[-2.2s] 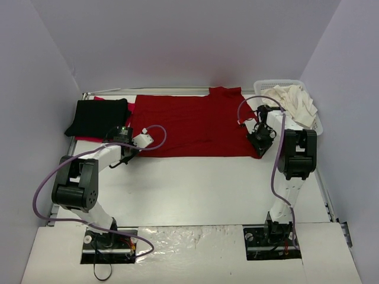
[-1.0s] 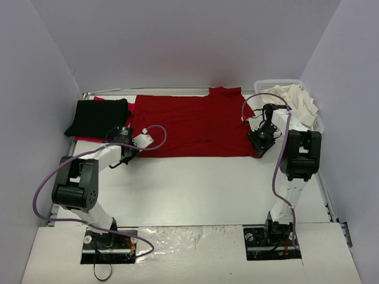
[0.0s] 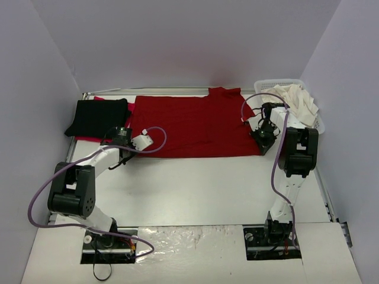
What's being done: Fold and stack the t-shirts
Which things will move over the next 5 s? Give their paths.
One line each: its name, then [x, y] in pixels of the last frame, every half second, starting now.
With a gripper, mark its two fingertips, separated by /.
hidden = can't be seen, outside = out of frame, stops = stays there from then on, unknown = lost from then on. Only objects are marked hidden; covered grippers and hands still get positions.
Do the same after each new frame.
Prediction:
dark red t-shirt: [194, 126] [195, 131] [197, 139] [198, 148] [199, 156] [199, 161] [198, 165] stops
left gripper: [130, 157]/[132, 156] [128, 162]/[130, 161] [125, 170]/[126, 169] [123, 177]/[125, 175] [121, 184]/[123, 182] [126, 170]/[132, 163] [134, 151]/[145, 136] [134, 129]/[142, 128] [134, 129]/[142, 131] [131, 128]/[138, 131] [131, 132]/[138, 135]
right gripper: [262, 154]/[265, 155] [265, 159]/[267, 160] [270, 165]/[272, 165] [273, 172]/[276, 173] [276, 180]/[279, 180] [268, 153]/[271, 162] [255, 115]/[261, 134] [244, 103]/[249, 124] [235, 105]/[240, 126] [234, 106]/[240, 127] [233, 107]/[239, 128]

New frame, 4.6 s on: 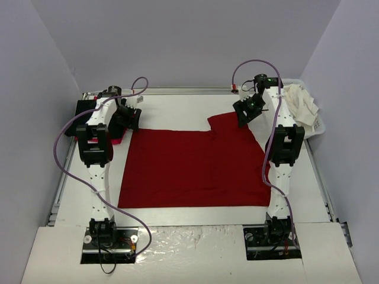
dark red t-shirt: [198, 166] [198, 166] [198, 166] [197, 166] [197, 166] [197, 166] [197, 165] [197, 165] [197, 167] [197, 171] [197, 176]
left gripper: [130, 128]/[137, 131] [131, 133]/[138, 136] [134, 134]/[137, 135] [135, 133]/[137, 134] [135, 133]/[137, 134] [135, 133]/[137, 134] [134, 132]/[136, 134] [132, 132]/[134, 133] [131, 141]/[133, 142] [130, 149]/[133, 150] [129, 156]/[132, 157]
right gripper: [235, 106]/[240, 127] [233, 108]/[239, 128] [232, 106]/[237, 123] [232, 104]/[235, 116] [235, 108]/[237, 114] [237, 112]/[239, 114] [241, 108]/[243, 109] [246, 104]/[248, 105] [248, 115]/[251, 116] [251, 129]/[253, 129] [250, 139]/[252, 140]

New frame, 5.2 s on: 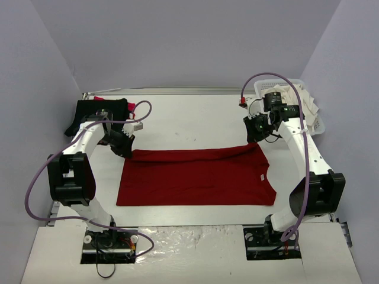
left gripper: [129, 157]/[131, 158] [127, 161]/[130, 161] [127, 162]/[130, 162] [123, 170]/[130, 171] [121, 165]/[128, 165] [120, 161]/[127, 162] [119, 162]/[126, 163] [119, 163]/[125, 164] [118, 167]/[125, 167] stops
right gripper: [249, 142]/[252, 143] [252, 146]/[255, 147] [254, 150]/[257, 151] [251, 159]/[259, 158] [244, 158]/[252, 155] [238, 158]/[246, 155] [237, 162]/[243, 159] [238, 166]/[242, 164] [236, 173]/[239, 172] [231, 186]/[234, 184] [220, 170]/[224, 170]

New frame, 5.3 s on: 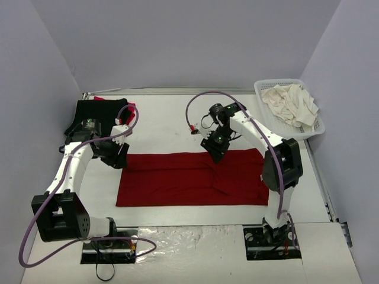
dark red t-shirt: [195, 179] [195, 179] [195, 179] [195, 182] [196, 183] [196, 183] [196, 181] [197, 176] [197, 171] stops
left gripper: [117, 169]/[126, 167] [119, 167]/[128, 167] [120, 168]/[129, 167] [120, 169]/[129, 168] [120, 169]/[129, 169] [121, 170]/[129, 170] [121, 170]/[130, 171] [121, 170]/[130, 171] [120, 169]/[129, 169] [118, 165]/[126, 163] [120, 156]/[128, 152]
right gripper: [214, 162]/[219, 162] [207, 161]/[211, 161] [204, 166]/[207, 166] [202, 178]/[205, 178] [201, 180]/[204, 179] [196, 173]/[200, 172] [195, 171]/[198, 171] [196, 162]/[198, 162] [196, 151]/[199, 151] [213, 137]/[219, 138] [258, 148]/[265, 151]

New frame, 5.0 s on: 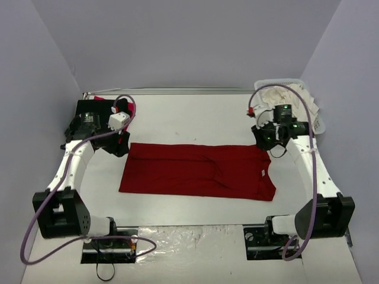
left gripper: [119, 157]/[128, 152] [126, 150]/[135, 148] [128, 152]/[137, 152] [129, 150]/[137, 151] [130, 149]/[137, 150] [133, 149]/[138, 150] [135, 151]/[138, 152] [135, 152]/[137, 153] [133, 154]/[135, 154] [133, 159]/[135, 159] [133, 166]/[136, 165]
right gripper: [258, 147]/[265, 151] [261, 151]/[268, 157] [267, 148]/[277, 158] stops

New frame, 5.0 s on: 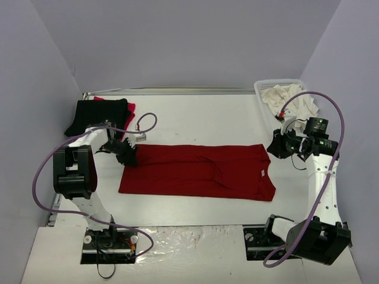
left gripper: [133, 166]/[136, 166] [131, 168]/[137, 168] [131, 165]/[138, 165] [132, 161]/[139, 161] [133, 159]/[139, 160] [135, 160]/[138, 160] [134, 163]/[136, 163] [133, 168]/[135, 168] [134, 174]/[137, 173] [132, 174]/[135, 173] [129, 173]/[133, 172]

